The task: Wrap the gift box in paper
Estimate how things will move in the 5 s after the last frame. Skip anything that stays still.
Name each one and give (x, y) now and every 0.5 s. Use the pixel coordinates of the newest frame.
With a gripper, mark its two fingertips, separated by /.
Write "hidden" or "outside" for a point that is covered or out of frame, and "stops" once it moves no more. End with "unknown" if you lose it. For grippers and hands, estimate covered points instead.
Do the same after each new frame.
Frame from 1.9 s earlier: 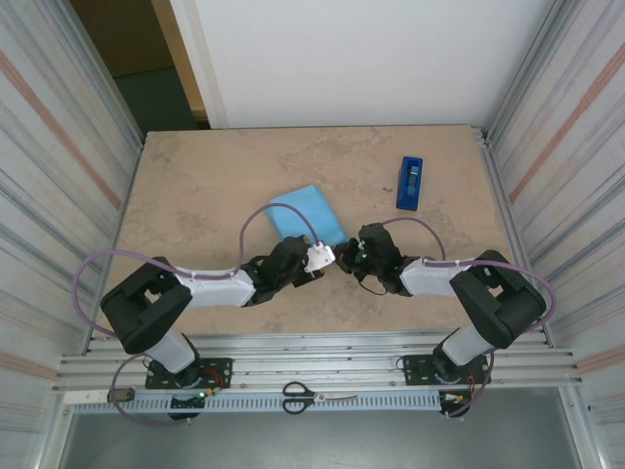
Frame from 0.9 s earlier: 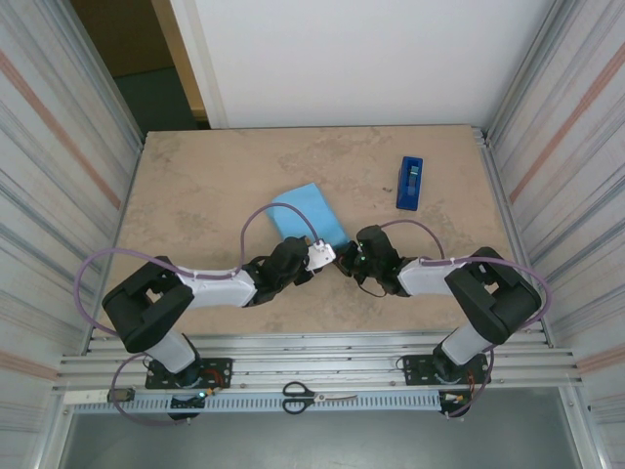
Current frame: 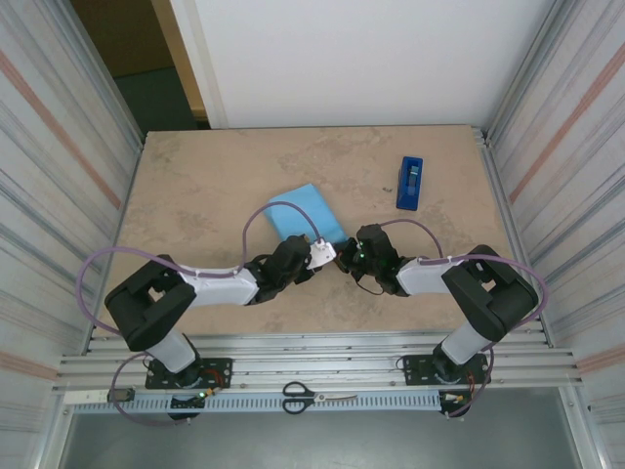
robot's right gripper: (329, 253)/(329, 253) (355, 242)/(355, 242) (425, 187)/(427, 189) (415, 180)/(419, 185) (413, 184)/(417, 188) (411, 184)/(414, 187) (413, 184)/(414, 184) (413, 177)/(413, 177) (411, 201)/(411, 202) (409, 211)/(409, 211) (411, 212)/(411, 213)

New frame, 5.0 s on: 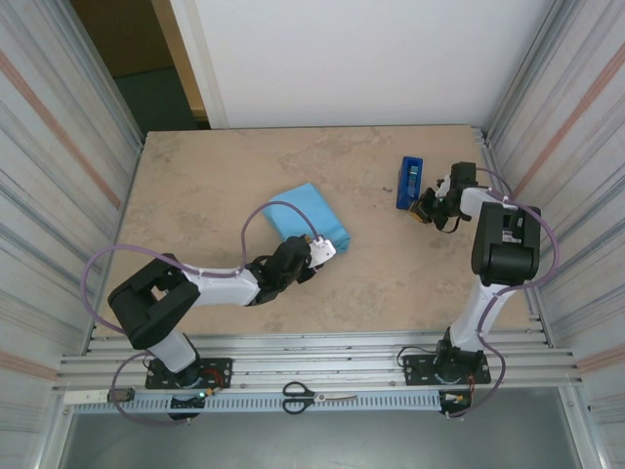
robot's right gripper: (411, 212)/(411, 213) (413, 211)/(414, 212) (412, 212)/(413, 212) (415, 221)/(415, 222) (399, 216)/(399, 217) (348, 227)/(349, 227) (334, 242)/(335, 243) (330, 252)/(330, 252) (328, 251)/(328, 252) (326, 249)/(330, 252) (323, 248)/(331, 254)

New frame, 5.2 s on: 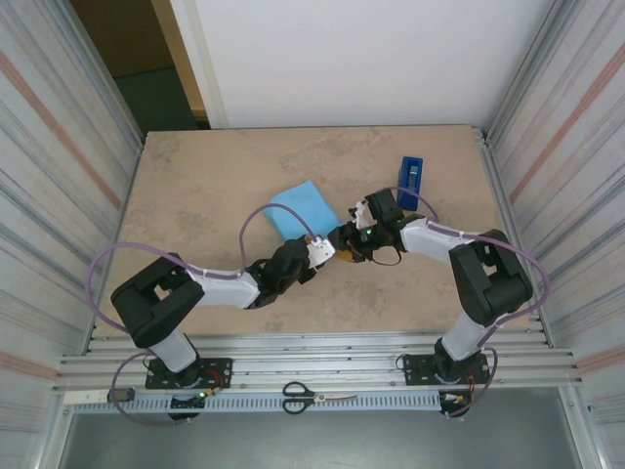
gift box in light blue wrapping paper: (307, 223) (307, 223) (304, 224) (298, 223) (295, 224) (296, 223) (296, 222) (297, 222) (295, 224) (295, 228) (295, 231)
robot's left gripper: (311, 243)/(319, 255) (312, 243)/(319, 255) (311, 243)/(319, 255) (309, 242)/(317, 254) (307, 243)/(314, 253) (307, 243)/(315, 253) (307, 243)/(315, 253) (307, 243)/(315, 252) (306, 241)/(315, 253) (302, 244)/(316, 265) (275, 220)/(302, 243)
robot's right gripper: (324, 247)/(334, 253) (326, 253)/(327, 254) (323, 247)/(324, 248) (321, 243)/(321, 244) (320, 242)/(321, 242) (323, 251)/(324, 252) (321, 249)/(322, 249) (321, 245)/(321, 245) (329, 244)/(329, 244) (339, 228)/(342, 230) (323, 209)/(339, 217)

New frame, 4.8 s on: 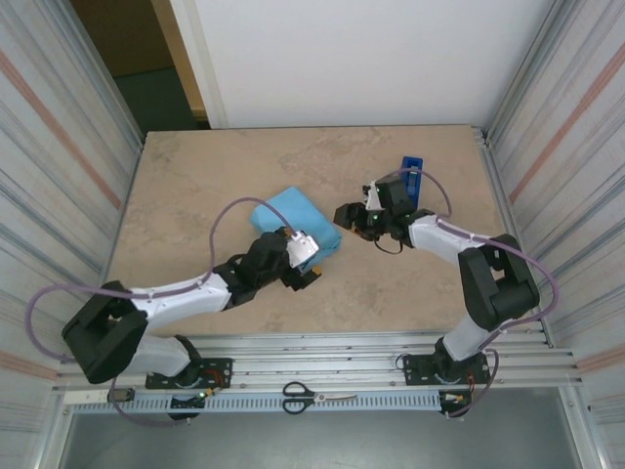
gift box in light blue wrapping paper: (295, 231) (295, 231) (289, 237) (289, 237) (292, 234) (301, 234) (306, 237) (309, 238) (308, 232) stops
robot's left gripper: (296, 236)/(317, 266) (232, 224)/(264, 227) (235, 251)/(258, 239) (258, 239)/(279, 226) (266, 236)/(285, 225) (273, 229)/(293, 221) (277, 231)/(297, 227) (279, 236)/(299, 234) (276, 222)/(299, 221) (275, 218)/(298, 218) (275, 217)/(298, 218)
robot's right gripper: (333, 219)/(346, 226) (314, 216)/(329, 225) (309, 227)/(329, 235) (303, 217)/(322, 228) (301, 212)/(317, 223) (310, 212)/(327, 222) (315, 215)/(333, 220) (317, 224)/(336, 227) (316, 213)/(338, 215) (319, 216)/(344, 208) (315, 219)/(338, 206)

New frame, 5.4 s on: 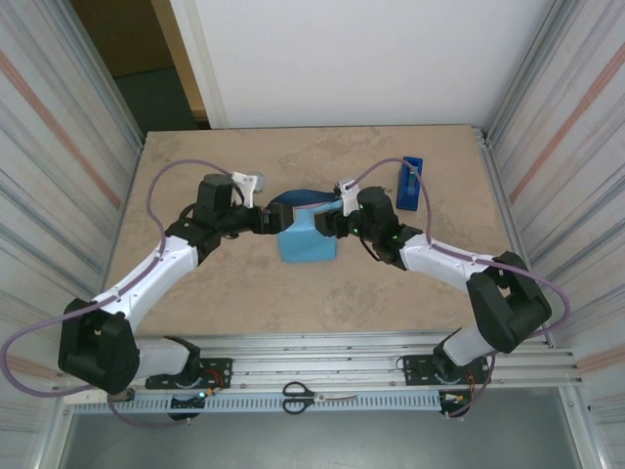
robot's right gripper: (316, 214)/(333, 206) (318, 213)/(333, 207) (319, 215)/(337, 208) (325, 211)/(339, 207) (325, 211)/(339, 207) (326, 210)/(338, 206) (330, 208)/(338, 205) stops

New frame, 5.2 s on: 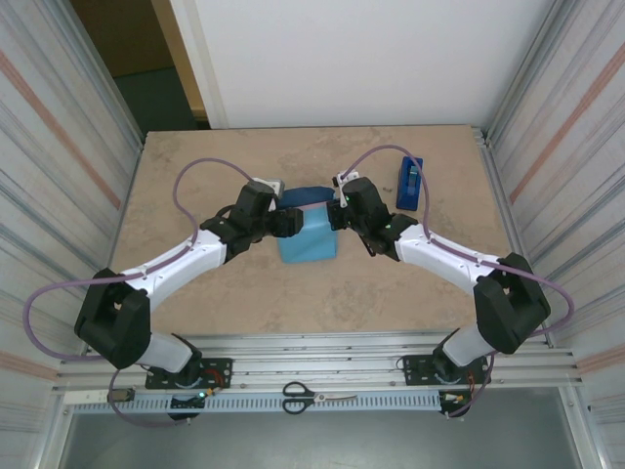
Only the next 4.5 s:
robot's left gripper: (275, 215)/(298, 217) (275, 215)/(298, 217) (275, 215)/(298, 217) (275, 215)/(298, 217) (271, 216)/(297, 218) (269, 216)/(291, 218) (270, 213)/(281, 213) (274, 216)/(278, 216) (275, 215)/(279, 215) (275, 211)/(279, 211)
robot's right gripper: (331, 203)/(335, 202) (331, 197)/(332, 197) (331, 195)/(332, 195) (319, 197)/(346, 191) (320, 210)/(341, 207) stops

